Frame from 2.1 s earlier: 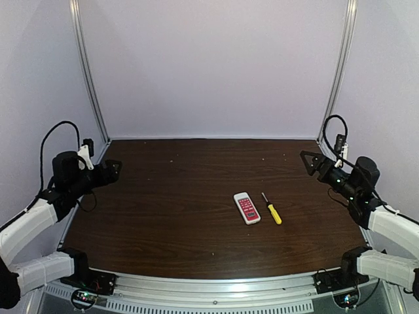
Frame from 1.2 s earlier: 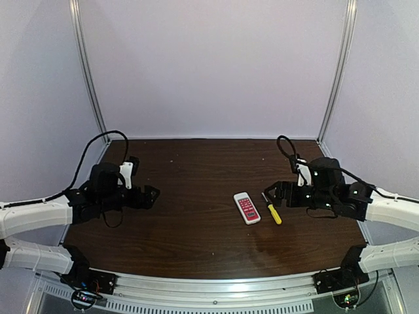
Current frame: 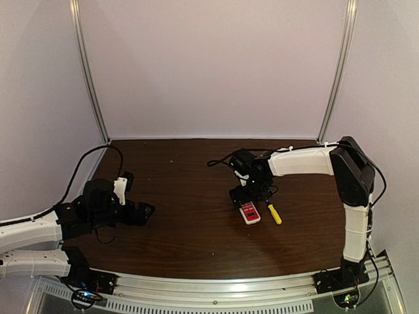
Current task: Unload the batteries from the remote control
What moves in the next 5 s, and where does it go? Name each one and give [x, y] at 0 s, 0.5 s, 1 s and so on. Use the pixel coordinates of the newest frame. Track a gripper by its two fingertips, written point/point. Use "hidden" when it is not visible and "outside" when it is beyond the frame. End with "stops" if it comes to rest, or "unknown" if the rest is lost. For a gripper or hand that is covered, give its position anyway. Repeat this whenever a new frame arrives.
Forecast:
white remote control with red keypad: [247, 208] [247, 208] [248, 207] [242, 203] [228, 188] [214, 175] [202, 173] [194, 181] [189, 187] [186, 190] [185, 191]
left gripper: [155, 209]/[153, 206] [155, 209]/[153, 206] [155, 209]/[153, 206] [157, 209]/[155, 206] [165, 206]/[163, 201] [170, 200]/[168, 188] [173, 202]/[173, 185] [177, 209]/[181, 190] [182, 213]/[185, 194] [184, 212]/[184, 195] [186, 211]/[184, 197]
right gripper: [235, 207]/[251, 200] [238, 207]/[252, 201] [239, 206]/[253, 201] [233, 200]/[245, 196] [219, 181]/[222, 176] [210, 167]/[216, 163] [201, 164]/[208, 159] [192, 172]/[200, 166] [186, 179]/[195, 171] [183, 182]/[191, 174] [182, 184]/[192, 174]

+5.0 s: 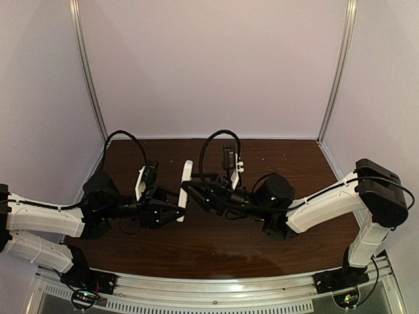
white remote control with red keypad: [185, 191] [189, 192] [198, 192] [208, 201] [216, 215] [223, 226] stops
white battery cover: hidden hidden [203, 171] [218, 185] [230, 204] [237, 220] stops
left gripper: [185, 211]/[184, 197] [189, 211]/[187, 197] [200, 210]/[193, 196] [209, 219]/[200, 203] [215, 230]/[206, 214] [219, 238]/[212, 223] [222, 240]/[215, 223] [223, 242]/[212, 221] [217, 228]/[204, 205] [211, 220]/[198, 196] [211, 231]/[200, 206]
right gripper: [181, 184]/[191, 175] [200, 174]/[209, 168] [210, 170]/[212, 167] [231, 186]/[233, 184] [250, 196]/[252, 194] [257, 205]/[258, 203] [262, 206]/[263, 203] stops

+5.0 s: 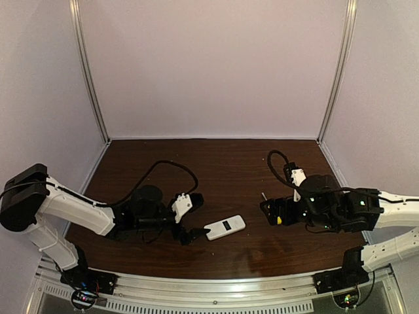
white remote control with red keypad: [225, 228] [225, 228] [225, 228] [225, 228] [225, 228] [225, 227] [223, 228] [218, 229] [213, 227] [216, 229] [222, 227]
white battery cover: [239, 222] [239, 222] [239, 222] [239, 222] [239, 222] [240, 222] [237, 224] [233, 225] [229, 224] [232, 227] [239, 226]
left gripper: [211, 230]/[200, 205] [214, 237]/[204, 214] [217, 242]/[208, 219] [220, 240]/[211, 219] [223, 238]/[215, 219] [226, 235]/[219, 220] [224, 235]/[218, 220] [220, 237]/[215, 221] [214, 236]/[210, 219] [215, 238]/[212, 221] [220, 236]/[219, 218]
right gripper: [260, 206]/[261, 203] [260, 205]/[261, 203] [259, 206]/[260, 203] [258, 206]/[259, 204] [257, 207]/[259, 204] [257, 207]/[258, 204] [254, 209]/[255, 206] [248, 212]/[249, 209] [237, 213]/[238, 210] [230, 218]/[232, 216] [234, 223]/[235, 220]

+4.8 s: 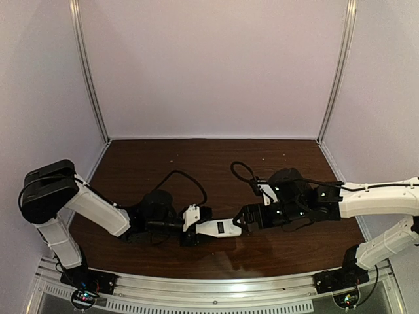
white remote control with red keypad: [219, 228] [225, 225] [226, 227] stops
white battery cover: [236, 227] [242, 225] [243, 227] stops
left gripper: [218, 237]/[215, 220] [223, 235]/[222, 216] [224, 237]/[223, 218] stops
right gripper: [233, 223]/[234, 220] [234, 222]/[236, 220] [236, 222]/[237, 220] [237, 224]/[238, 221] [238, 226]/[238, 223] [238, 227]/[239, 225] [238, 229]/[239, 226] stops

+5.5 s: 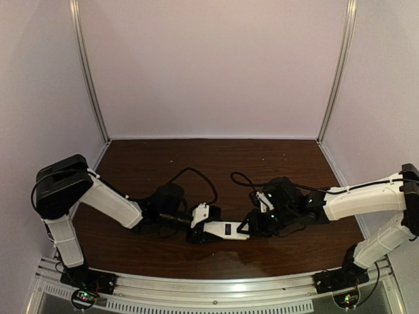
white battery cover: [244, 230] [245, 229] [247, 229] [248, 229] [248, 229] [250, 228] [252, 227] [255, 225] hidden hidden hidden
right gripper: [237, 231]/[238, 228] [239, 231]/[240, 228] [240, 231]/[241, 228] [241, 231]/[242, 228] [243, 232]/[244, 229] [245, 231]/[246, 228] [248, 230]/[249, 227] [251, 228]/[252, 226] [281, 225]/[281, 222] [295, 223]/[295, 219] [298, 224]/[297, 219]

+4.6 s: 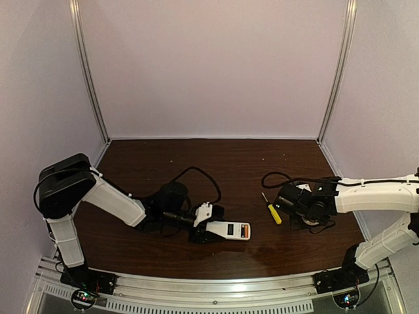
white remote control with red keypad: [228, 230] [230, 230] [229, 231] [229, 234] [229, 238] [225, 240] [218, 242] stops
left gripper: [226, 239]/[226, 221] [227, 238]/[227, 220] [226, 240]/[227, 222] [226, 243]/[227, 225] [225, 246]/[227, 229] [223, 248]/[223, 232] [216, 253]/[216, 232] [212, 256]/[210, 230] [212, 251]/[208, 225] stops
right gripper: [298, 223]/[297, 219] [299, 224]/[297, 219] [298, 226]/[296, 217] [286, 225]/[285, 214] [279, 221]/[275, 207] [272, 225]/[268, 208] [265, 227]/[263, 211] [264, 228]/[264, 212] [268, 227]/[275, 215] [272, 226]/[281, 218] [271, 224]/[278, 219]

